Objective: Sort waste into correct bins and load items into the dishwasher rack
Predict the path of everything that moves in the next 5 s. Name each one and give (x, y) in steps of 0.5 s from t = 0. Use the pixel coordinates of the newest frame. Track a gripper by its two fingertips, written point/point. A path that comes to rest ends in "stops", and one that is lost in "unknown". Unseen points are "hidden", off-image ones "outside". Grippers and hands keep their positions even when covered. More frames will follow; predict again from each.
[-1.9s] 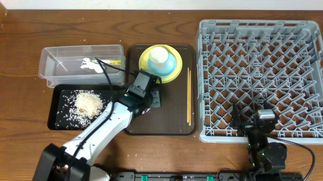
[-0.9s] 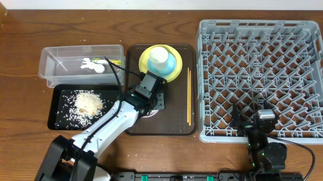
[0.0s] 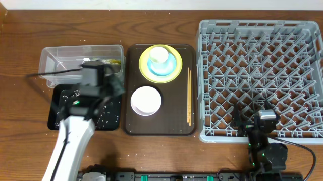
robot's left gripper: (109, 84)/(115, 81) (73, 91)/(88, 76) stops
robot's right gripper: (236, 103)/(264, 101) (239, 100)/(269, 99) (214, 64)/(244, 59) (163, 77)/(173, 74) (174, 85)/(184, 84) (176, 88)/(186, 88) (179, 95)/(191, 95) (178, 96)/(189, 96) (177, 95)/(188, 95) (175, 94)/(186, 94) (176, 93)/(186, 93)

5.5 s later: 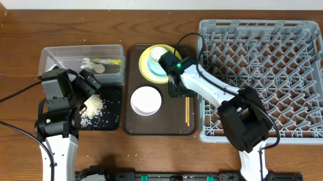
wooden chopstick: (186, 95) (186, 95) (182, 96) (181, 97) (183, 98) (200, 74) (215, 74) (225, 73) (222, 72) (221, 74) (219, 76)
robot's right gripper: (178, 93)/(187, 93) (178, 95)/(187, 95) (180, 96)/(183, 96) (179, 96)/(182, 96) (183, 98)/(183, 98) (202, 69)/(202, 69) (229, 65)/(229, 65) (224, 70)/(224, 70) (222, 69)/(222, 69) (222, 70)/(222, 70) (219, 72)/(219, 72)

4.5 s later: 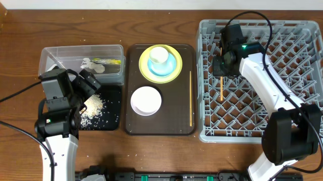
wooden chopstick: (221, 74) (219, 76) (217, 82) stops
robot's right gripper: (222, 70)/(222, 70) (219, 72)/(219, 72) (218, 73)/(220, 73) (217, 74)/(221, 75) (194, 70)/(200, 70) (176, 80)/(185, 80) (178, 89)/(186, 88) (182, 89)/(190, 89) (185, 93)/(193, 93) (180, 98)/(190, 98) (180, 99)/(190, 99)

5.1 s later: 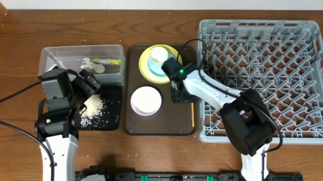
wooden chopstick: (192, 99) (192, 99) (192, 99) (192, 99) (192, 99) (192, 99) (191, 99) (184, 100) (182, 99) (184, 94) (193, 83)
robot's right gripper: (180, 99)/(190, 99) (181, 96)/(191, 96) (184, 95)/(194, 96) (185, 95)/(192, 95) (185, 95)/(193, 95) (182, 98)/(192, 97) (182, 98)/(192, 98) (181, 100)/(189, 99) (179, 102)/(182, 102) (181, 103)/(181, 103) (190, 85)/(190, 85)

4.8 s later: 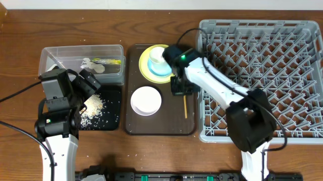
wooden chopstick: (184, 90) (207, 71) (225, 65) (225, 68) (225, 71) (225, 73) (226, 75) (224, 77) stops
robot's right gripper: (185, 93)/(185, 93) (208, 71)/(208, 71) (226, 65)/(226, 65) (225, 69)/(225, 69) (225, 72)/(225, 72) (225, 72)/(225, 72) (225, 75)/(225, 75) (224, 75)/(229, 75) (224, 71)/(229, 71) (189, 65)/(194, 65) (147, 83)/(152, 80)

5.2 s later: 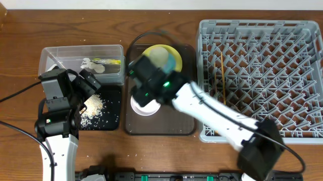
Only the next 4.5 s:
small white bowl: (146, 101) (146, 101) (147, 100) (151, 101) (154, 103) (154, 103) (156, 104) (159, 108) (180, 70) (205, 33)
robot's right gripper: (136, 94)/(141, 91) (134, 110)/(138, 106) (136, 112)/(140, 109) (143, 114)/(144, 113) (145, 116)/(147, 115) (146, 118)/(149, 116) (147, 117)/(148, 117) (151, 119)/(151, 119) (168, 78)/(168, 78) (211, 28)/(211, 28)

